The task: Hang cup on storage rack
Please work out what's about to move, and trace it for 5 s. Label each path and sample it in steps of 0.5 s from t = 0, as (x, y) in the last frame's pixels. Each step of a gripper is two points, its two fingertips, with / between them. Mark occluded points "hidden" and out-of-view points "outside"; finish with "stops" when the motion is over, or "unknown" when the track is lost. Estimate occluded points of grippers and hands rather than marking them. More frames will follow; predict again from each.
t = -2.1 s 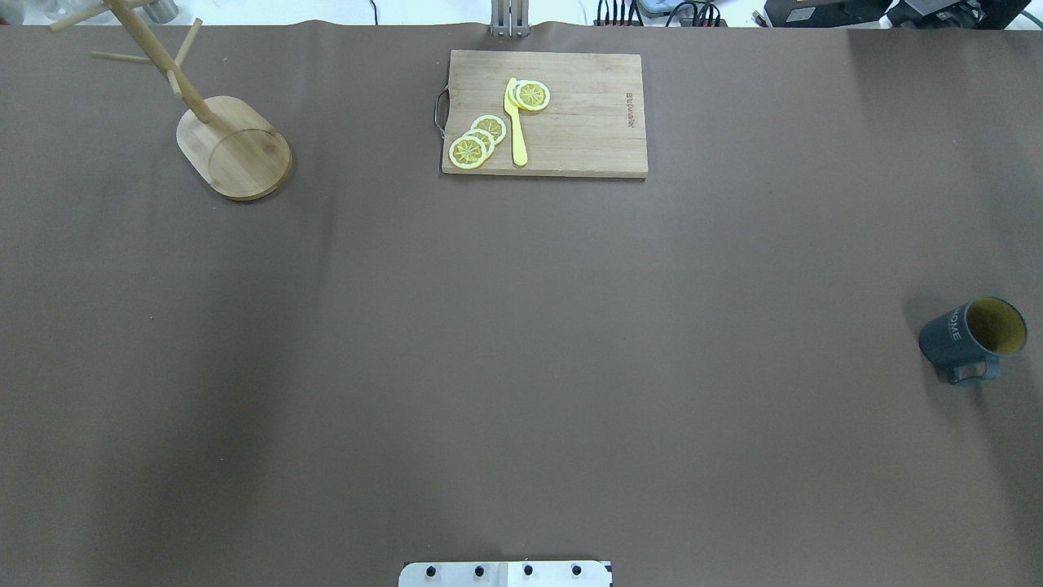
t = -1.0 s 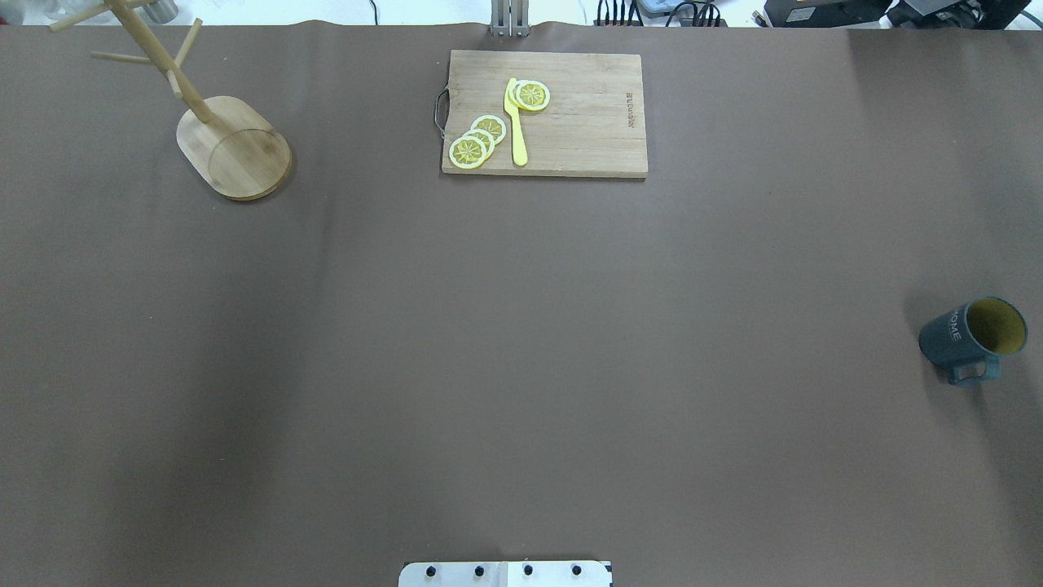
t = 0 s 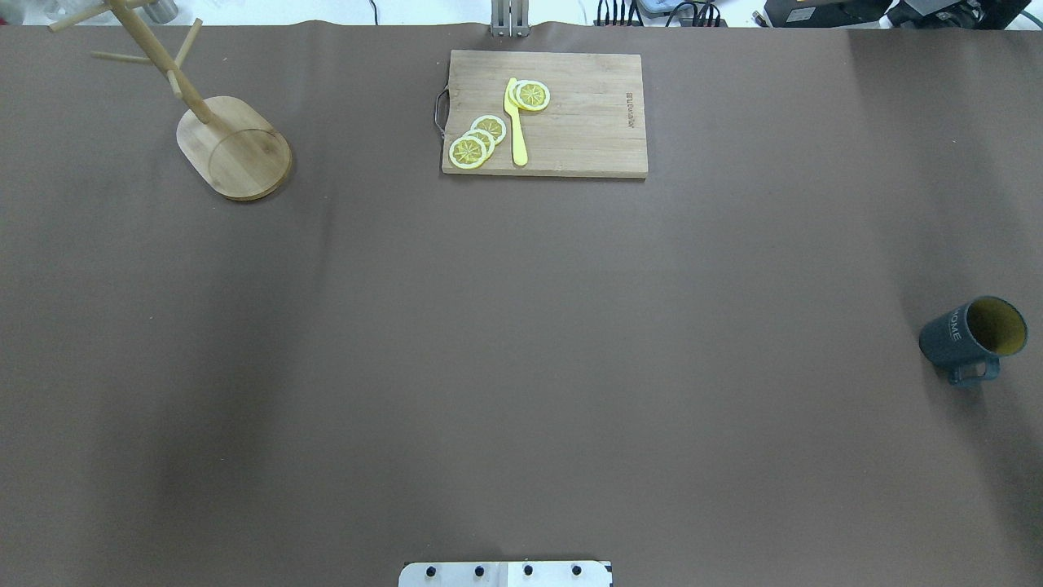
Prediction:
blue mug with yellow interior: (971, 338) (971, 338) (971, 338) (971, 338) (971, 338) (973, 335) (967, 322) (955, 310) (918, 266) (871, 220) (812, 208)
robot's right gripper: outside outside (1034, 274)/outside (995, 290)/outside (998, 311)/outside (997, 308)/(1028, 300) (997, 298)/(1000, 296) (989, 289)/(991, 288) (952, 247)/(955, 246) (912, 206)/(915, 206) (854, 199)/(857, 200)

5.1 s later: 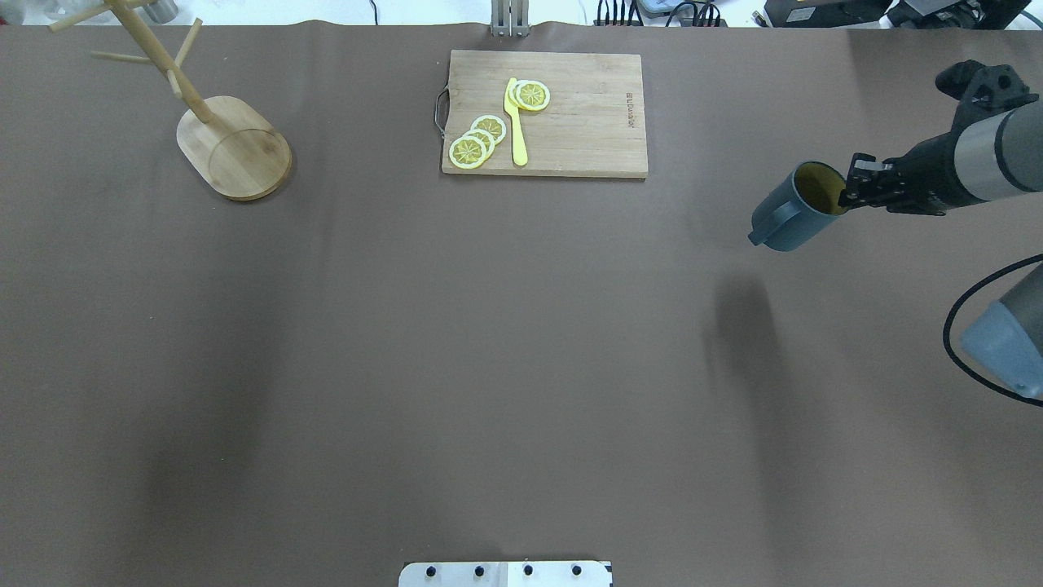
blue mug with yellow interior: (800, 205) (726, 224) (651, 242) (576, 260) (537, 274) (498, 288) (489, 292) stops
robot's right gripper: (838, 198)/(840, 199) (739, 202)/(742, 203) (652, 232)/(654, 234) (573, 257)/(575, 260) (504, 271)/(506, 274) (497, 291)/(498, 293) (501, 299)/(502, 301) (489, 281)/(510, 320) (504, 255)/(548, 308) (603, 236)/(666, 273) (727, 196)/(803, 214)

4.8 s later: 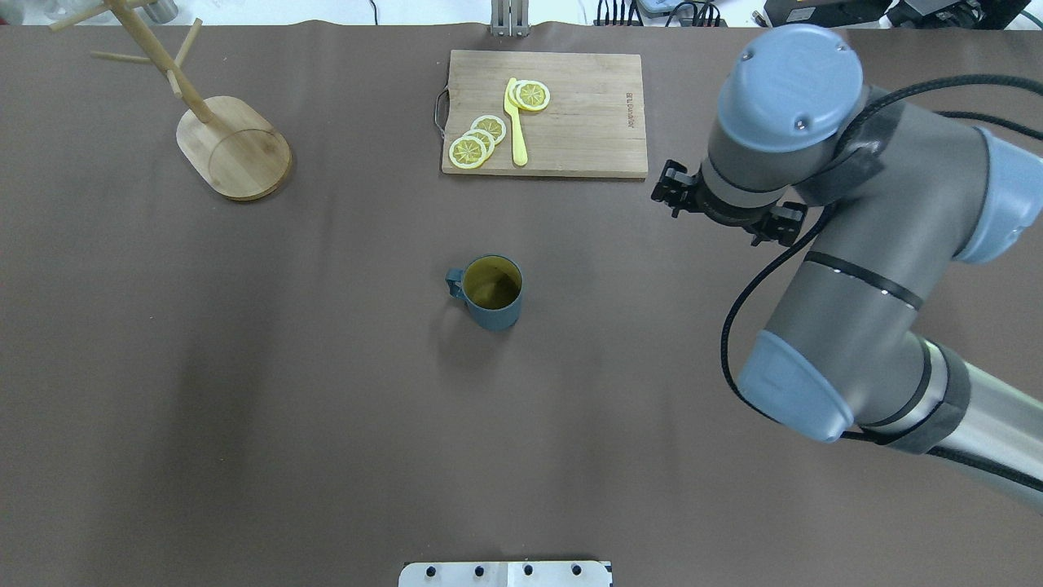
robot's left gripper: outside outside (64, 188)/(104, 226) (161, 206)/(200, 247) (263, 232)/(300, 272) (350, 258)/(387, 296) (401, 262)/(435, 297) (420, 267)/(453, 300) (428, 272)/(457, 301) (435, 273)/(459, 297) (441, 273)/(462, 293)
robot's right gripper: (680, 210)/(752, 236) (820, 178)/(902, 182) (961, 170)/outside (1029, 174)/outside outside outside stops

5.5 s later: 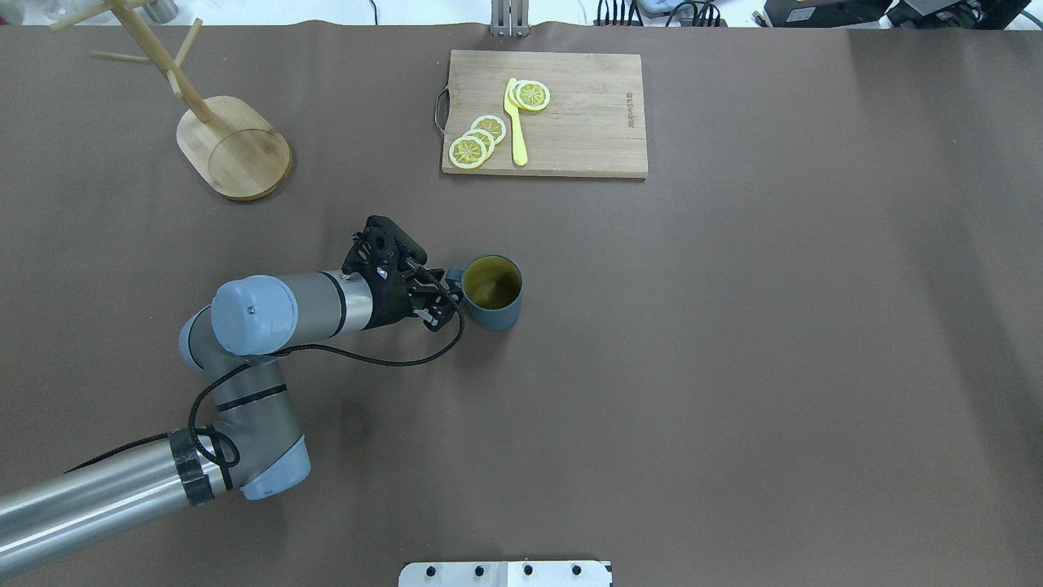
blue mug with yellow interior: (489, 292) (486, 293) (484, 292) (484, 284) (480, 256) (467, 212) (438, 156) (396, 86) (348, 22) (315, 2) hidden
robot's left gripper: (445, 276)/(461, 292) (451, 279)/(460, 287) (455, 282)/(458, 285) (456, 279)/(458, 280) (452, 257)/(454, 258) (445, 232)/(447, 232) (427, 194)/(429, 194) (395, 140)/(396, 138) (367, 72)/(367, 69) (312, 35)/(311, 32) (256, 13)/(255, 10)

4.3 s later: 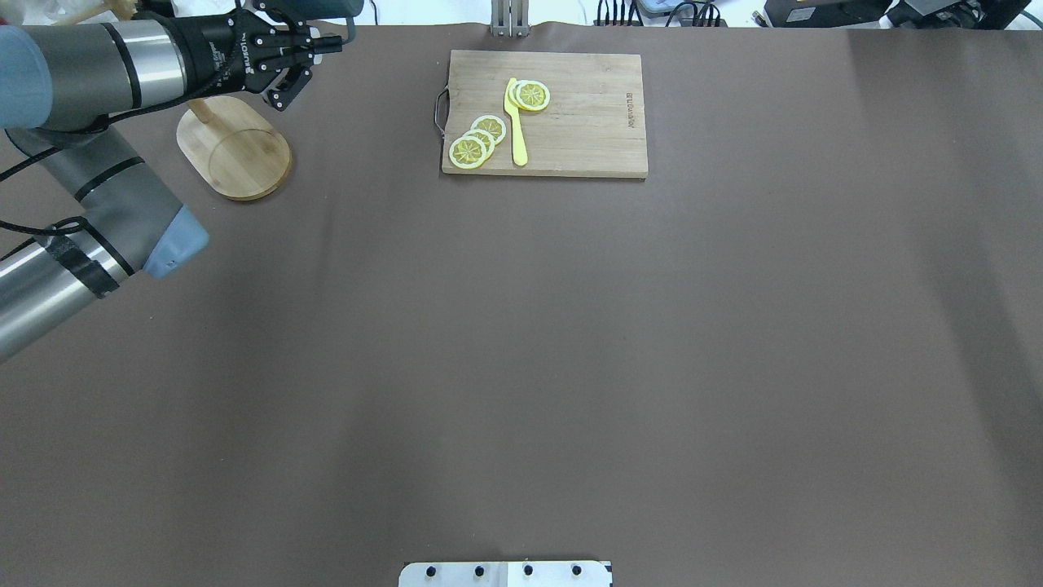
blue mug with yellow interior: (315, 2) hidden hidden hidden (170, 7) (171, 18) (181, 26) stops
robot's left gripper: (338, 44)/(337, 41) (279, 17)/(278, 14) (241, 20)/(239, 18) (225, 35)/(223, 32) (210, 44)/(209, 42) (211, 55)/(210, 52) (227, 67)/(226, 65) (236, 85)/(214, 48) (232, 103)/(192, 36) (225, 108)/(183, 35) (202, 145)/(188, 104)

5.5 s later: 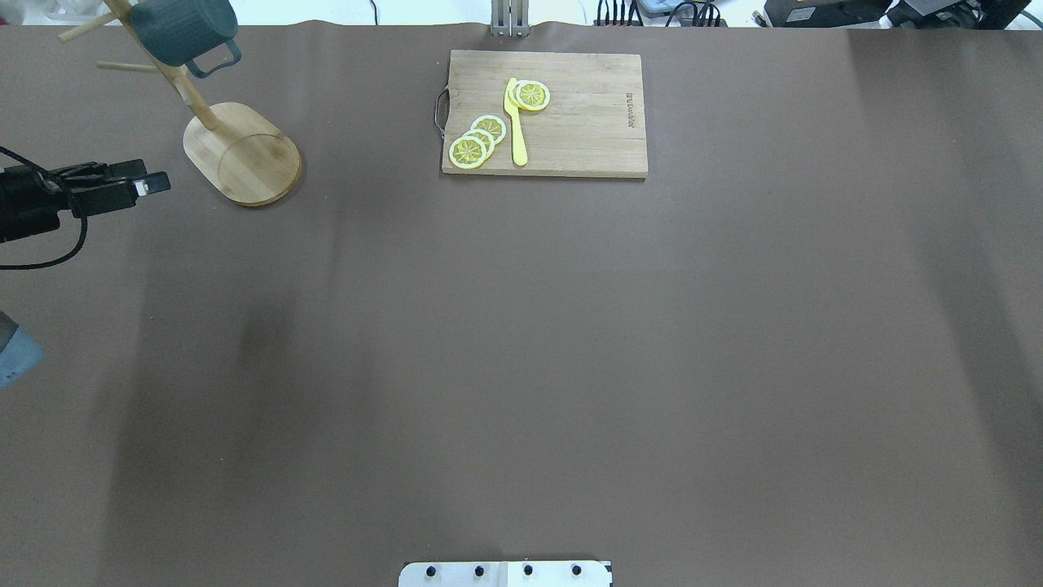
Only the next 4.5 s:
robot's left gripper: (147, 165)/(169, 178) (110, 149)/(149, 184) (2, 109)/(56, 156) outside outside outside outside outside outside outside

